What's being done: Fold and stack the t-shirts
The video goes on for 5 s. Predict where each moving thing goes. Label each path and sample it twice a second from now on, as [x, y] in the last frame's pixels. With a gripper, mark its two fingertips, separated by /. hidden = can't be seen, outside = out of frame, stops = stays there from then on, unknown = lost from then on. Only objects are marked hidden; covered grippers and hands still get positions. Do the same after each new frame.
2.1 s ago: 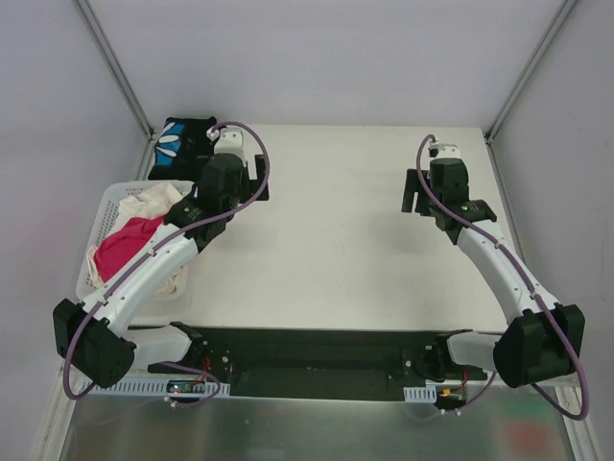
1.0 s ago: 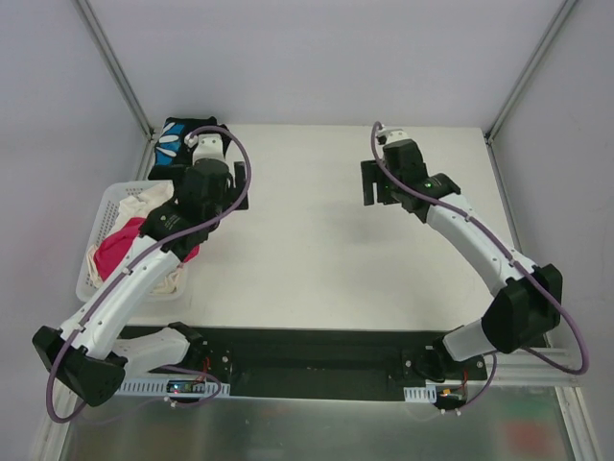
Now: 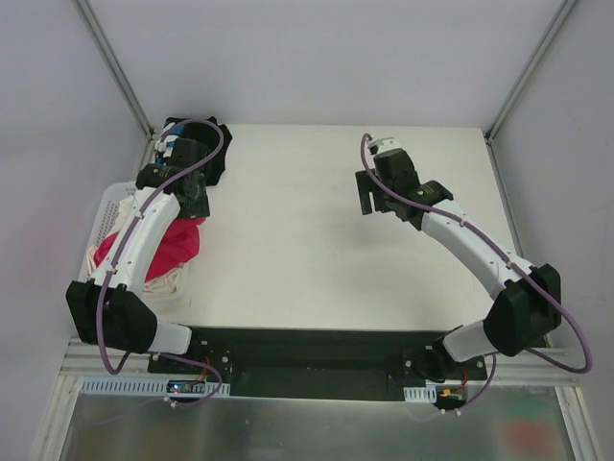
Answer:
red t-shirt: [149, 244] [149, 244] [149, 244] [151, 243] [153, 242] [155, 239] [178, 215] [225, 209] [276, 224] [297, 236] [299, 243]
robot's left gripper: [149, 219]/[188, 217] [148, 217]/[185, 208] [144, 226]/[177, 209] [143, 235]/[173, 214] [171, 228]/[173, 226] [171, 221]/[173, 219] [189, 167]/[192, 165] [245, 148]/[248, 148] [309, 182]/[311, 183] [325, 199]/[343, 213] [293, 191]/[325, 210]
robot's right gripper: [368, 202]/[397, 196] [378, 200]/[407, 195] [389, 201]/[418, 199] [397, 199]/[428, 199] [403, 197]/[434, 199] [393, 203]/[421, 205] [386, 207]/[413, 208] [379, 211]/[405, 213] [377, 212]/[403, 213] stops

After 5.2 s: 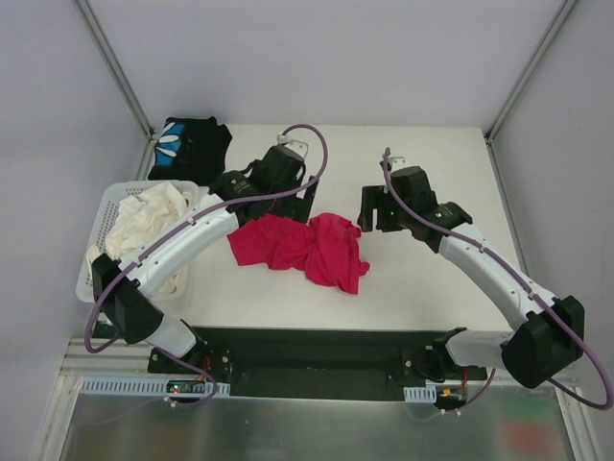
red t-shirt: [300, 247] [300, 247] [300, 247] [300, 247] [300, 248] [305, 245] [318, 236] [331, 230] [338, 229] stops
robot's left gripper: [266, 197]/[302, 209] [241, 212]/[278, 214] [237, 219]/[273, 217] [238, 222]/[273, 218] [239, 226]/[272, 220] [234, 227]/[268, 220] [231, 231]/[265, 223] [228, 229]/[263, 221] [241, 220]/[274, 221] [241, 213]/[273, 214] [241, 232]/[272, 233]
robot's right gripper: [360, 221]/[386, 219] [344, 234]/[368, 230] [338, 215]/[362, 210] [332, 223]/[354, 219] [331, 236]/[347, 232] [341, 232]/[341, 232] [363, 218]/[363, 218] [407, 204]/[407, 204] [401, 206]/[409, 207] [405, 200]/[414, 201] [406, 199]/[416, 200]

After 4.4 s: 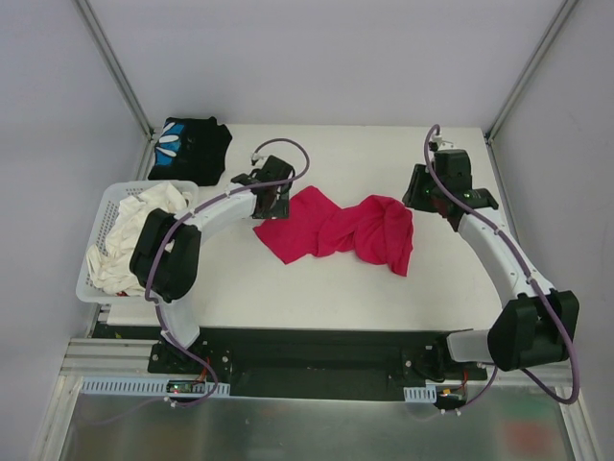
robot's left gripper: [243, 213]/[274, 214] [240, 232]/[271, 233] [246, 226]/[277, 226] [250, 226]/[279, 226] [253, 225]/[277, 224] [233, 218]/[264, 214] [231, 222]/[260, 217] [233, 223]/[262, 219] [235, 229]/[263, 225] [239, 229]/[266, 226] [242, 231]/[265, 229]

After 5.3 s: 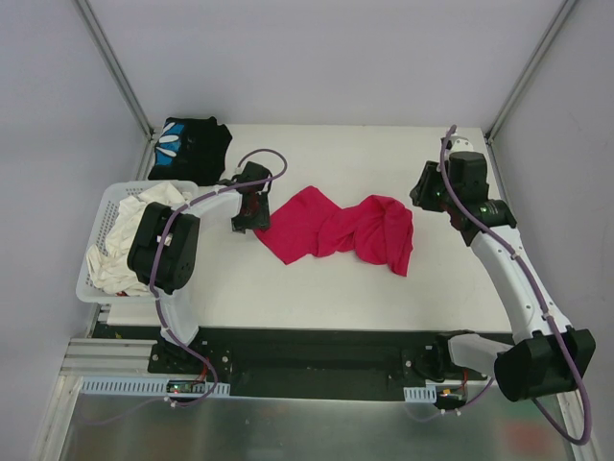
red t-shirt: [338, 229] [338, 229] [338, 229] [338, 229] [338, 229] [339, 228] [350, 223] [374, 218] [363, 224] [349, 233] [347, 243]
robot's left gripper: [245, 230]/[262, 229] [253, 230]/[258, 230] [256, 230]/[258, 230] [257, 230]/[258, 230] [257, 230]/[258, 230] [257, 228]/[258, 228] [252, 206]/[253, 206] [244, 193]/[245, 193] [239, 189]/[241, 188] [236, 180]/[237, 180] [235, 180]/[237, 180]
robot's right gripper: [412, 193]/[420, 194] [413, 193]/[421, 195] [398, 210]/[405, 211] [402, 211]/[410, 213] [403, 210]/[411, 212] [406, 210]/[406, 210] [426, 181]/[426, 181] [470, 179]/[470, 179] [463, 193]/[463, 193] [439, 234]/[439, 234] [418, 282]/[428, 286]

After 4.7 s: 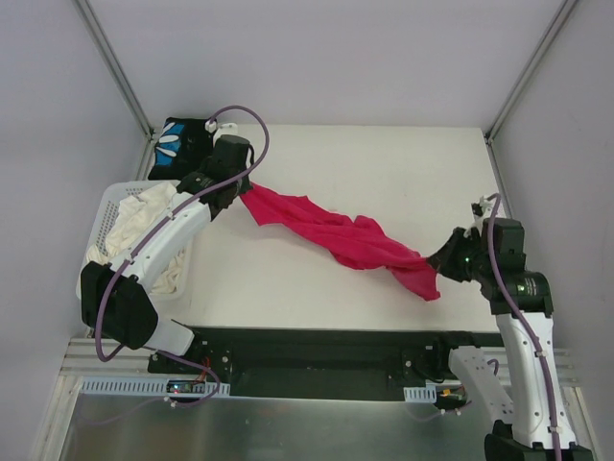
red t-shirt: [343, 237] [350, 248] stops
robot's right gripper: [429, 260]/[429, 260] [424, 277]/[437, 281] [416, 239]/[427, 243] [415, 232]/[424, 237] [415, 238]/[424, 243] [418, 246]/[427, 250] [417, 252]/[426, 257] [412, 253]/[421, 257] [411, 254]/[420, 258] [410, 257]/[413, 258] [412, 256]/[412, 256]

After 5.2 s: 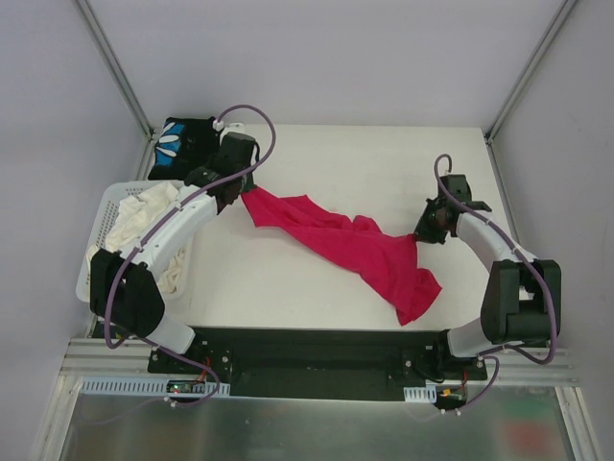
red t-shirt: [352, 249] [357, 244] [359, 242] [357, 243] [357, 243] [357, 242] [357, 242] [357, 242] [357, 242] [357, 238] [358, 231]
robot's right gripper: [416, 238]/[416, 238] [425, 220]/[425, 220] [430, 220]/[430, 220] [421, 230]/[427, 233] [417, 240]/[425, 243] [412, 232]/[420, 236] [410, 228]/[418, 232] [405, 238]/[414, 242] [409, 241]/[409, 241] [414, 216]/[414, 216] [426, 208]/[426, 208]

